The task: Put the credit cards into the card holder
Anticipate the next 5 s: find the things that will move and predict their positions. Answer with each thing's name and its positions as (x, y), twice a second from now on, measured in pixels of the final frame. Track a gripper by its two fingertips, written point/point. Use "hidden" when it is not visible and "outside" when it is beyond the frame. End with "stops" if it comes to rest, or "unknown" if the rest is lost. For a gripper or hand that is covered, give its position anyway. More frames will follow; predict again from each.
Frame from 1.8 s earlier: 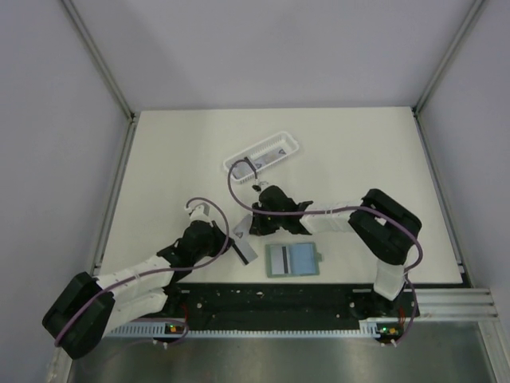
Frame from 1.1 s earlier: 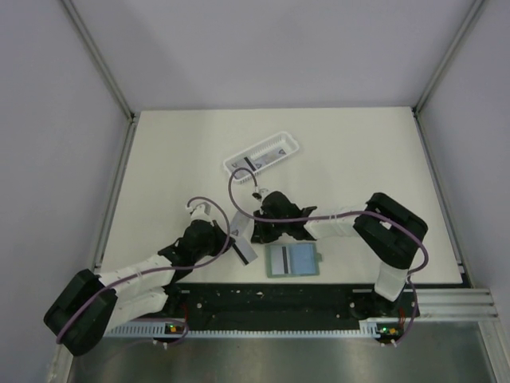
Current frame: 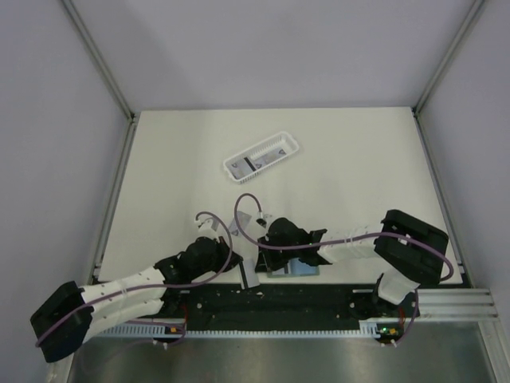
grey card with black stripe: (249, 274) (249, 274) (249, 275) (250, 276) (253, 271) (260, 259) (266, 234) (263, 242) (268, 247) (271, 250) (287, 234)
robot's left gripper: (241, 258)/(241, 258) (241, 257)/(241, 257) (243, 260)/(243, 260) (241, 262)/(241, 262) (241, 261)/(241, 261) (231, 244)/(245, 242) (246, 234)/(255, 236) (258, 235)/(258, 235) (264, 242)/(264, 242) (267, 245)/(267, 245) (258, 235)/(264, 239)
robot's right gripper: (256, 270)/(258, 269) (258, 284)/(264, 282) (260, 287)/(268, 286) (253, 286)/(261, 285) (257, 282)/(257, 282) (267, 264)/(267, 264) (276, 245)/(276, 245) (272, 252)/(272, 252) (273, 250)/(274, 249) (273, 250)/(273, 250) (287, 235)/(287, 235)

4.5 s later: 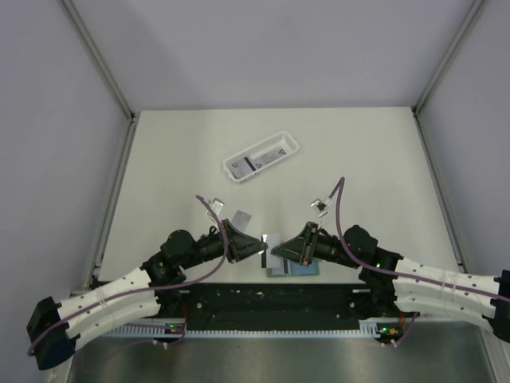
grey card with black stripe: (271, 251) (288, 233) (306, 249) (318, 259) (321, 261) (320, 261) (320, 261) (320, 260) (313, 259) (304, 265) (305, 273)
robot's left gripper: (267, 245)/(267, 245) (258, 235)/(264, 239) (272, 246)/(272, 246) (298, 250)/(298, 250) (306, 256)/(306, 256) (305, 258)/(305, 258) (301, 260)/(301, 260) (291, 261)/(291, 261) stops
robot's right gripper: (273, 250)/(273, 250) (289, 233)/(289, 233) (308, 248)/(308, 248) (320, 257)/(320, 257) (322, 258)/(322, 258) (322, 258)/(322, 258) (322, 258)/(322, 258) (321, 258)/(321, 258) (319, 251)/(319, 251) (306, 270)/(306, 270) (305, 270)/(305, 270)

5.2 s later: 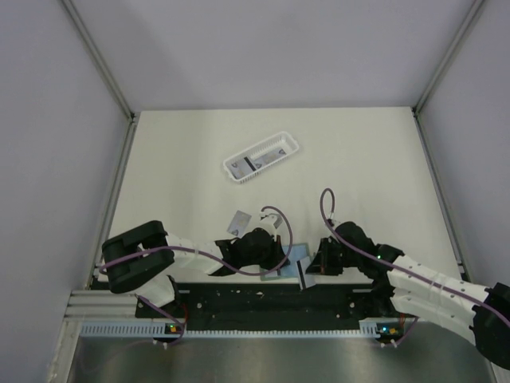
grey card with black stripe: (306, 273) (304, 271) (302, 269) (301, 267) (298, 264) (287, 264) (281, 264) (285, 261) (288, 260) (283, 261) (278, 261)
robot's left gripper: (288, 261)/(288, 261) (288, 262)/(288, 262) (286, 262)/(286, 262) (275, 259)/(275, 259) (265, 266)/(265, 266) (261, 266)/(261, 266) (252, 263)/(252, 263) (250, 259)/(250, 259) (253, 261)/(253, 261) (258, 261)/(258, 261) (258, 261)/(258, 261)
robot's right gripper: (307, 270)/(307, 270) (306, 269)/(306, 269) (303, 266)/(303, 266) (301, 265)/(301, 265) (299, 261)/(299, 261) (289, 262)/(289, 262) (280, 263)/(280, 263) (286, 257)/(286, 257) (288, 259)/(288, 259) (285, 258)/(285, 258) (281, 259)/(281, 259)

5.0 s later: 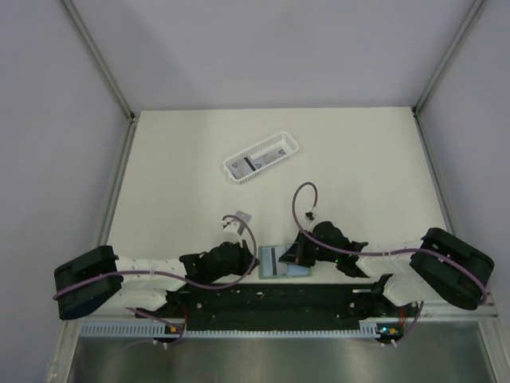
robot's left gripper: (258, 261)/(258, 261) (259, 262)/(259, 262) (259, 263)/(259, 263) (264, 265)/(264, 265) (264, 265)/(264, 265) (262, 265)/(262, 265) (261, 266)/(261, 266) (261, 266)/(261, 266) (261, 266)/(261, 266) (261, 266)/(261, 266) (269, 263)/(269, 263)
robot's right gripper: (280, 259)/(280, 259) (279, 262)/(285, 264) (285, 263)/(294, 264) (281, 263)/(290, 264) (276, 264)/(285, 264) (273, 266)/(284, 265) (275, 259)/(287, 258) (276, 260)/(288, 259) (274, 265)/(285, 264) (274, 266)/(285, 265) (286, 247)/(299, 246)

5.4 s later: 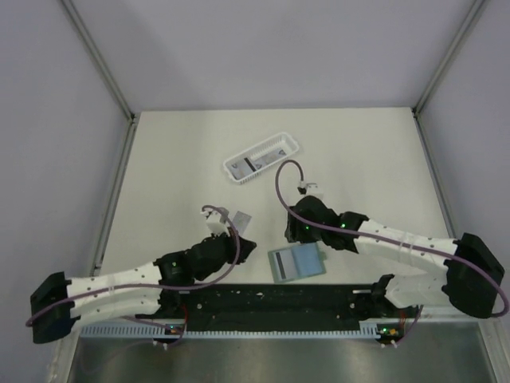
grey card with diamond logo: (239, 223) (239, 223) (239, 223) (240, 225) (242, 232) (248, 245) (256, 260) (260, 271) (261, 275) stops
robot's left gripper: (254, 243)/(254, 243) (213, 231)/(213, 231) (221, 225)/(221, 225) (226, 225)/(226, 225) (233, 231)/(233, 231) (238, 244)/(238, 244) (238, 254)/(238, 254) (240, 257)/(240, 257) (241, 257)/(241, 257) (246, 267)/(246, 267) (248, 269)/(248, 269)
robot's right gripper: (287, 233)/(300, 231) (240, 209)/(251, 206) (237, 206)/(241, 205) (243, 211)/(243, 211) (244, 217)/(244, 217) (245, 231)/(245, 231) (254, 246)/(254, 246) (260, 256)/(260, 256) (261, 249)/(267, 247) (268, 287)/(278, 285) (266, 287)/(276, 288)

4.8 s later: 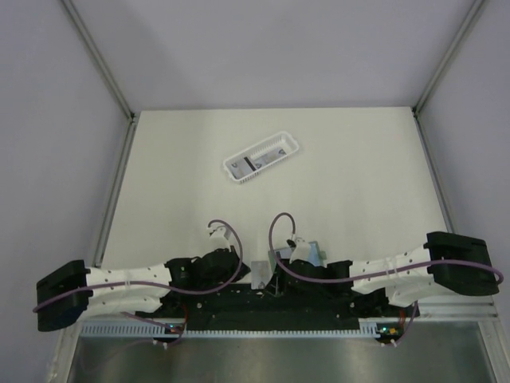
grey card with diamond logo: (261, 275) (261, 275) (261, 275) (261, 275) (264, 272) (273, 251) (272, 257) (269, 259) (266, 255) (265, 252) (265, 251)
robot's left gripper: (248, 269)/(248, 269) (249, 269)/(249, 269) (250, 270)/(250, 270) (251, 270)/(251, 270) (244, 269)/(244, 269) (243, 246)/(255, 249) (264, 254)/(265, 255) (266, 255)/(266, 255) (260, 249)/(260, 249) stops
robot's right gripper: (267, 288)/(277, 287) (262, 285)/(271, 287) (267, 283)/(276, 285) (260, 284)/(266, 285) (267, 282)/(267, 282) (279, 262)/(279, 262) (275, 273)/(275, 273) (279, 259)/(280, 258) (275, 256)/(277, 254) (270, 253)/(271, 251) (268, 250)/(269, 250)

